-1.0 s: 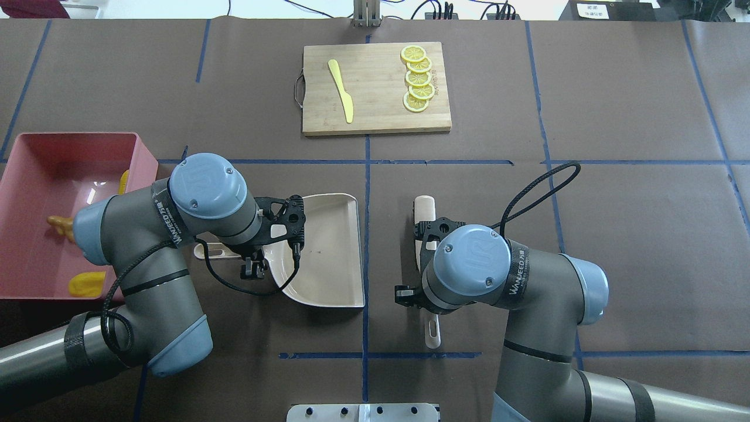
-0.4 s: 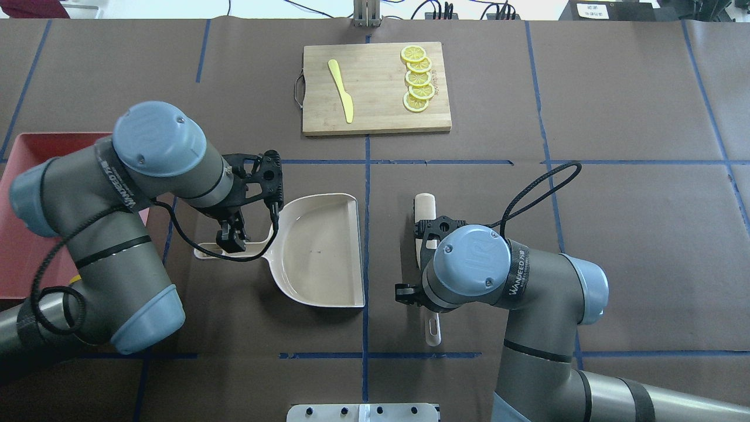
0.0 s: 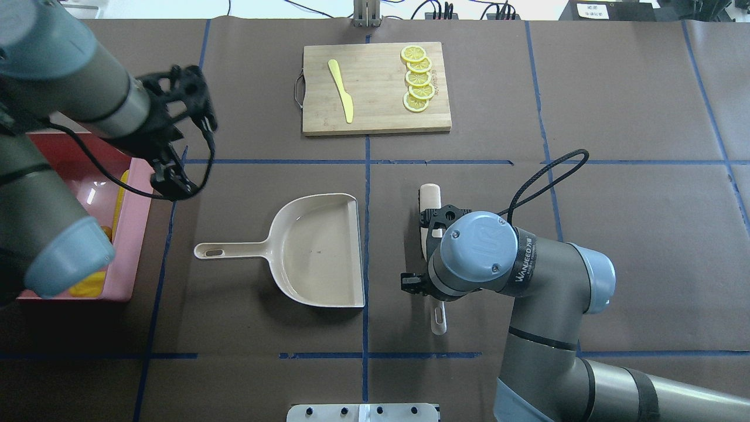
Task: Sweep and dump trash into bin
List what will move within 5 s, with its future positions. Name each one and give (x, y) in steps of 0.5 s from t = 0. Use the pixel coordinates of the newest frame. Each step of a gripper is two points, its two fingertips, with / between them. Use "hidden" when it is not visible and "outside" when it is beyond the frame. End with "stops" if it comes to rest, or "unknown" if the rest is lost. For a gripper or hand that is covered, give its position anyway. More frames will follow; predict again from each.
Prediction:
white hand brush with black bristles: (432, 254) (447, 235) (475, 213) (554, 202) (634, 191) (687, 209) (705, 226) (708, 236) (704, 239) stops
robot's left gripper: (185, 146)/(197, 194) (48, 117)/(85, 149) outside outside outside outside outside outside outside outside outside
robot's right gripper: (426, 293)/(439, 293) (443, 275)/(456, 275) (472, 254)/(485, 253) (549, 236)/(562, 234) (642, 229)/(655, 226) (702, 256)/(715, 254) (713, 268)/(725, 267) (714, 275)/(726, 275) (710, 279)/(729, 278) (702, 268)/(745, 265) outside

